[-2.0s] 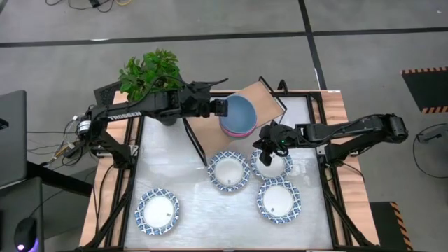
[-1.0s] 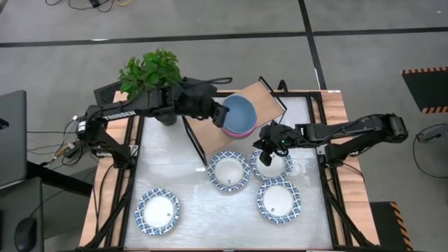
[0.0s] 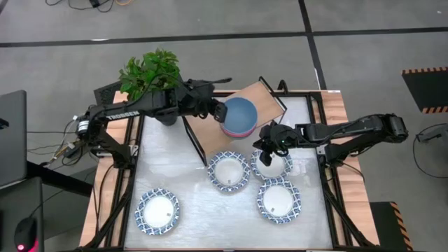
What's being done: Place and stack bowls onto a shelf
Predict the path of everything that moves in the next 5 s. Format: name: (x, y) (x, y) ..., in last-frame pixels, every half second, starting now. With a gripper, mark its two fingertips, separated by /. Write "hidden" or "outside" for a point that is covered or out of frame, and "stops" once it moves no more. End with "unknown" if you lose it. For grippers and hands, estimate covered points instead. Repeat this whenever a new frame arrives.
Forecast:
stack of blue and pink bowls: (238, 118) (238, 118) (234, 114) (232, 113) (232, 113) (232, 113) (240, 110) (252, 107) (252, 107) (252, 107) (257, 101)
robot's left gripper: (224, 104)/(224, 104) (218, 131)/(218, 131) (198, 113)/(198, 113) (192, 115)/(192, 115) (203, 123)/(203, 123) (209, 126)/(209, 126) (219, 117)/(219, 117) (229, 113)/(229, 113) (207, 109)/(207, 109) (190, 102)/(190, 102) (191, 104)/(191, 104)
robot's right gripper: (253, 146)/(254, 144) (247, 152)/(247, 151) (218, 159)/(218, 159) (229, 147)/(229, 147) (237, 92)/(237, 92) (260, 82)/(261, 81) (265, 82)/(265, 82) (259, 87)/(260, 86) (229, 122)/(229, 122) (231, 133)/(231, 133) (237, 120)/(237, 120)

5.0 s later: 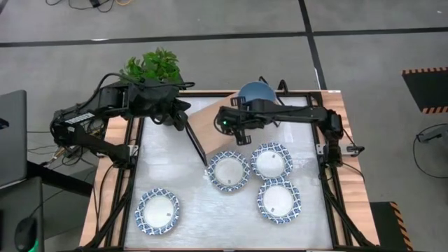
blue-patterned paper bowl: (228, 172) (228, 172) (228, 172) (228, 172) (228, 172) (229, 173) (231, 169) (239, 144) (226, 126) (217, 121) (217, 121)
robot's left gripper: (191, 104)/(191, 104) (192, 113)/(193, 113) (195, 148)/(195, 158) (213, 176)/(210, 186) (225, 184)/(222, 194) (223, 184)/(221, 191) (228, 193)/(228, 193) (235, 170)/(235, 170) (221, 134)/(221, 134) (219, 138)/(219, 138) (219, 135)/(219, 141)
robot's right gripper: (237, 120)/(237, 120) (240, 117)/(240, 117) (261, 113)/(262, 110) (277, 114)/(277, 106) (279, 116)/(280, 108) (279, 116)/(280, 108) (279, 116)/(280, 108) (280, 116)/(280, 108) (282, 117)/(282, 109) stops

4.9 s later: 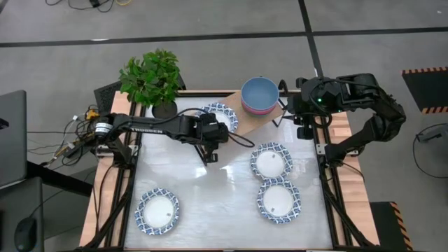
blue-patterned paper bowl: (157, 211) (157, 211) (157, 211) (157, 211) (157, 211) (157, 213) (187, 200) (218, 188) (220, 122) (219, 115) (220, 116)
robot's left gripper: (218, 137)/(219, 141) (207, 140)/(209, 150) (183, 171)/(186, 181) (175, 184)/(176, 193) (174, 190)/(174, 198) (171, 194)/(171, 199) (179, 196)/(179, 196) (204, 170)/(204, 170) (203, 114)/(203, 114) (204, 108)/(204, 108) (204, 109)/(204, 109)

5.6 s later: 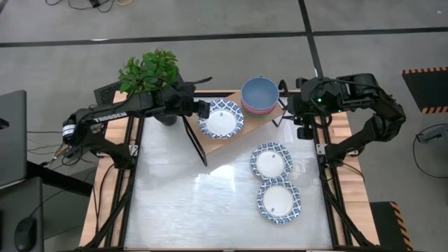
blue-patterned paper bowl: (271, 162) (271, 162) (271, 162) (271, 162) (271, 162) (270, 162) (269, 162) (271, 163) (288, 147) (292, 135) (272, 97)
robot's left gripper: (202, 105)/(209, 106) (227, 131)/(229, 141) (245, 157)/(244, 167) (251, 164)/(249, 173) (259, 169)/(256, 176) (259, 170)/(255, 177) (257, 170)/(255, 174) (260, 173)/(260, 173) (274, 160)/(273, 160) (275, 148)/(275, 148) (261, 115)/(261, 115)
robot's right gripper: (284, 118)/(284, 110) (284, 118)/(284, 110) (284, 118)/(284, 110) (284, 119)/(284, 111) (284, 119)/(284, 112) (284, 119)/(284, 111) (284, 119)/(284, 111) (284, 119)/(284, 111) (292, 103)/(293, 96) (307, 88)/(311, 81) (306, 88)/(309, 81)

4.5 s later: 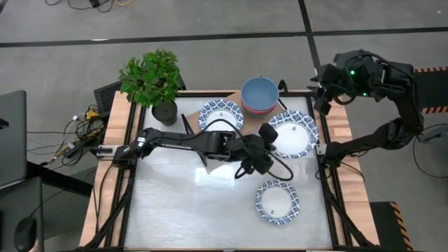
blue-patterned paper bowl: (292, 135) (272, 97) (218, 75) (212, 104) (219, 110) (220, 113) (217, 115) stops
robot's left gripper: (275, 148)/(275, 148) (261, 115)/(261, 115) (215, 95)/(215, 95) (210, 121)/(210, 121) (217, 126)/(217, 126) (217, 127)/(217, 128) (218, 124)/(218, 132) (228, 128)/(228, 139) (234, 150)/(234, 161) (242, 180)/(243, 191) (265, 192)/(270, 200)
robot's right gripper: (307, 88)/(311, 81) (306, 88)/(309, 81) (304, 89)/(307, 82) (303, 89)/(306, 82) (303, 89)/(306, 82) (303, 89)/(306, 82) (303, 89)/(306, 82) (303, 89)/(306, 82) (302, 91)/(304, 84) (301, 92)/(304, 85) (299, 96)/(302, 89)

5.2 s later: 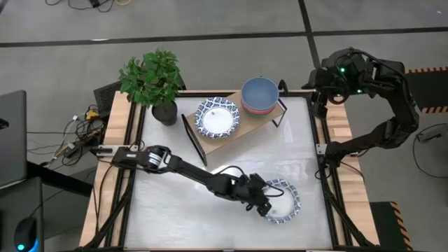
blue-patterned paper bowl: (279, 201) (272, 200) (272, 201) (273, 202) (273, 199) (273, 184) (250, 138) (228, 113) (221, 98) (230, 103) (218, 116)
robot's left gripper: (263, 192)/(269, 199) (264, 186)/(270, 192) (256, 181)/(263, 187) (256, 185)/(262, 191) (258, 188)/(259, 189) (266, 173)/(266, 173) (230, 123)/(230, 123) (204, 100)/(204, 100) (201, 99)/(201, 99) (221, 102)/(221, 102) (192, 109)/(192, 109)

